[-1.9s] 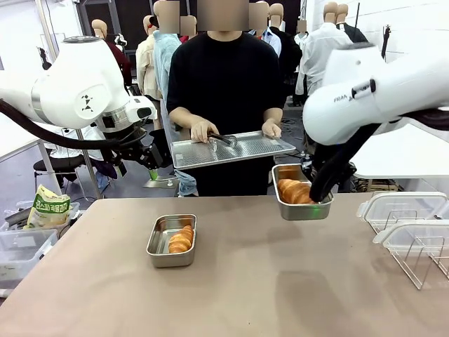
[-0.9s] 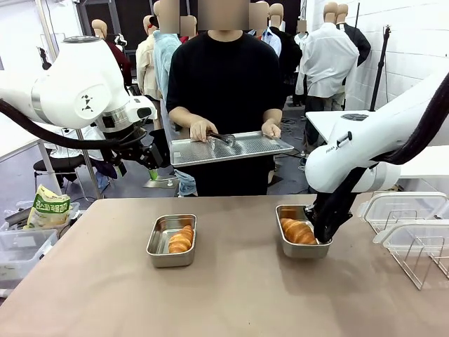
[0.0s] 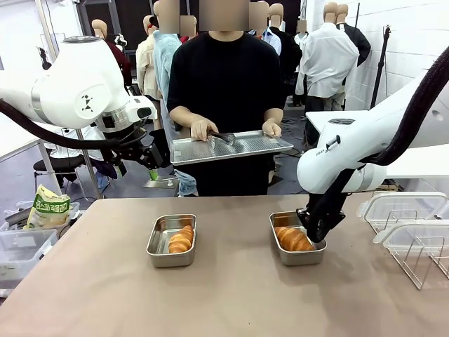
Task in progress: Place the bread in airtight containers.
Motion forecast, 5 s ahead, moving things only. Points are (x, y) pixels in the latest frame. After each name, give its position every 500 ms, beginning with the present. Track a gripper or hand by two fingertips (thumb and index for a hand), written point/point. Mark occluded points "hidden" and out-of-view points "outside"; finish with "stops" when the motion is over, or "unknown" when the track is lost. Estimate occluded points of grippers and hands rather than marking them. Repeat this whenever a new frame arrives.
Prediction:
flat metal tray: (230, 147) (230, 147) (230, 147) (230, 147) (231, 147) (231, 146) (232, 146) (234, 145) (234, 145) (254, 138) (337, 130)
metal tongs: (217, 138) (217, 138) (217, 138) (218, 138) (218, 138) (218, 138) (219, 137) (222, 136) (222, 136) (243, 131) (325, 125)
hand on the left: (217, 132)/(206, 140) (217, 132)/(206, 140) (217, 132)/(206, 140) (218, 132)/(206, 140) (218, 132)/(206, 140) (219, 131)/(207, 140) (221, 129)/(208, 140) (219, 126)/(205, 138) (219, 126)/(204, 139) (201, 131)/(197, 143) (329, 138)/(327, 146)
hand on the right: (273, 135)/(275, 139) (273, 135)/(275, 139) (273, 135)/(275, 139) (273, 135)/(275, 139) (274, 135)/(276, 139) (274, 135)/(276, 139) (275, 134)/(277, 139) (276, 134)/(278, 138) (276, 134)/(279, 138) (292, 127)/(295, 131) (330, 114)/(333, 116)
robot's right gripper: (317, 239)/(310, 238) (325, 234)/(303, 233) (332, 234)/(302, 234) (333, 233)/(303, 233) (333, 233)/(303, 233) (337, 221)/(306, 220) (340, 197)/(307, 194) (339, 179)/(304, 177) (339, 183)/(305, 181) (339, 182)/(305, 180) (354, 179)/(318, 174)

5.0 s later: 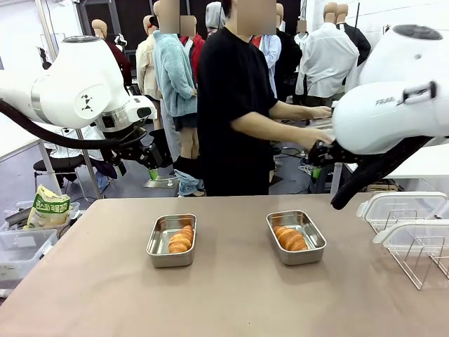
flat metal tray: (337, 130) (365, 144) (377, 150) stops
metal tongs: (325, 125) (352, 138) (363, 147) stops
hand on the left: (329, 138)/(327, 146) (369, 146)/(373, 156) (375, 153)/(377, 164) (349, 156)/(352, 167) (229, 173)/(226, 183) (194, 192)/(190, 197) (189, 194)/(185, 198) (190, 194)/(186, 198) (191, 194)/(187, 199) (190, 195)/(186, 199) (185, 195)/(180, 199)
hand on the right: (330, 114)/(333, 116) (347, 128)/(349, 126) (349, 136)/(351, 133) (334, 142)/(338, 141) (267, 165)/(269, 172) (256, 178)/(258, 183) (273, 189)/(277, 192) (273, 190)/(278, 193) (274, 190)/(278, 193) (273, 189)/(277, 192) (269, 185)/(272, 187)
robot's right gripper: (354, 179)/(318, 174) (425, 188)/(381, 172) outside/(428, 192) outside outside outside (448, 197)/outside (428, 203)/outside (421, 209)/(448, 235) (424, 212)/outside (424, 217)/outside

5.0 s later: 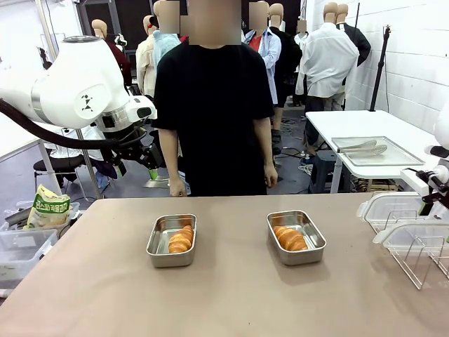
clear plastic lid: (420, 238) (420, 238) (420, 238) (420, 238) (420, 238) (420, 238) (420, 238) (420, 237) (422, 234) (428, 218) (433, 183)
hand on the left: (185, 195)/(180, 199) (199, 194)/(194, 199) (190, 194)/(185, 199) (196, 194)/(191, 199) (193, 194)/(188, 199) (193, 194)/(188, 199) (194, 194)/(189, 199) stops
hand on the right: (269, 185)/(272, 187) (283, 192)/(288, 195) (279, 192)/(283, 194) (283, 192)/(287, 194) (274, 193)/(280, 195) stops
robot's right gripper: (424, 217)/outside (421, 220)/(446, 244) (422, 219)/(447, 244) (422, 219)/(447, 244) (420, 215)/(443, 240) (418, 221)/(440, 246) (418, 228)/(436, 248) (422, 234)/(429, 241) (425, 233)/(426, 235) (434, 216)/(436, 218) outside

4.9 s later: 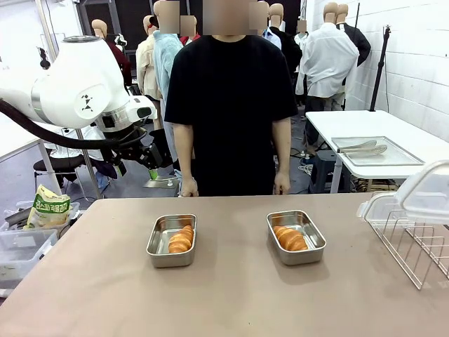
clear plastic lid: (438, 192) (416, 145) (345, 117) (302, 118) (280, 122) stops
hand on the left: (196, 194)/(192, 199) (196, 195)/(192, 199) (196, 195)/(192, 199) (196, 195)/(192, 199) (196, 195)/(192, 199) (196, 195)/(192, 199) (196, 195)/(192, 199) (219, 171)/(217, 181) (250, 117)/(253, 143) (251, 130)/(257, 138) (251, 130)/(257, 138)
hand on the right: (276, 192)/(282, 195) (277, 192)/(282, 195) (277, 192)/(282, 195) (277, 192)/(282, 195) (277, 192)/(282, 195) (277, 192)/(282, 195) (277, 192)/(282, 195) (276, 178)/(280, 183) (287, 118)/(284, 137) (279, 105)/(284, 135) (280, 105)/(284, 135)
robot's right gripper: outside (430, 143)/(432, 145) (342, 108)/(344, 110) (298, 117)/(300, 119) (281, 120)/(283, 121) stops

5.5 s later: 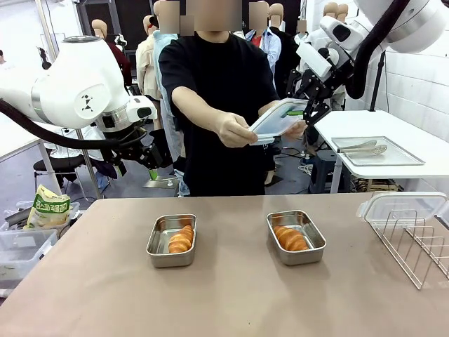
clear plastic lid: (278, 121) (278, 121) (277, 122) (278, 128) (276, 158) (294, 213) (296, 222) (297, 229) stops
hand on the left: (251, 130)/(257, 138) (251, 130)/(257, 138) (251, 132)/(257, 141) (249, 138)/(255, 147) (251, 164)/(255, 175) (276, 219)/(280, 230) (279, 226)/(285, 242) (281, 232)/(288, 250) (282, 233)/(285, 253) (280, 230)/(278, 255) (279, 227)/(271, 254)
hand on the right: (280, 105)/(285, 135) (281, 105)/(285, 135) (281, 107)/(284, 136) (286, 116)/(281, 141) (289, 147)/(291, 157) (302, 198)/(311, 199) (302, 204)/(311, 205) (302, 209)/(311, 209) (302, 211)/(315, 214) (305, 212)/(324, 224) (305, 218)/(330, 236)
robot's right gripper: (281, 118)/(283, 120) (281, 118)/(283, 119) (278, 115)/(286, 124) (275, 105)/(294, 127) (278, 105)/(300, 130) stops

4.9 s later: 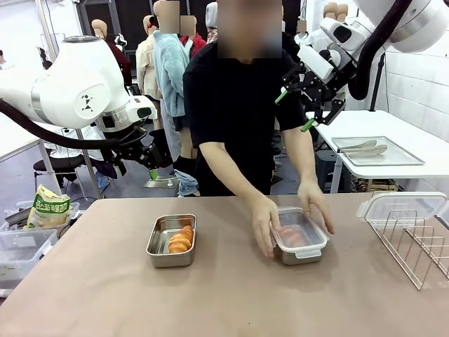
hand on the left: (279, 228)/(272, 256) (281, 230)/(275, 257) (287, 202)/(282, 218) (271, 180)/(269, 195) (249, 165)/(251, 183) (211, 184)/(209, 194) (197, 195)/(192, 200) (196, 195)/(191, 200) (189, 195)/(185, 200) (179, 196)/(174, 200) (187, 196)/(182, 200)
hand on the right: (307, 213)/(331, 232) (306, 221)/(325, 232) (296, 235)/(311, 250) (279, 209)/(289, 226) (262, 173)/(266, 187) (268, 184)/(273, 191) (272, 193)/(277, 197) (272, 193)/(277, 197) (271, 192)/(275, 196) (269, 191)/(273, 194) (273, 193)/(278, 196)
robot's right gripper: (278, 105)/(301, 131) (285, 103)/(307, 128) (313, 95)/(333, 121) (343, 104)/(360, 129) (404, 135)/(418, 159) (409, 160)/(425, 182) (408, 168)/(426, 188) (407, 169)/(426, 189) (407, 169)/(426, 189) (407, 171)/(426, 191) (407, 173)/(426, 193)

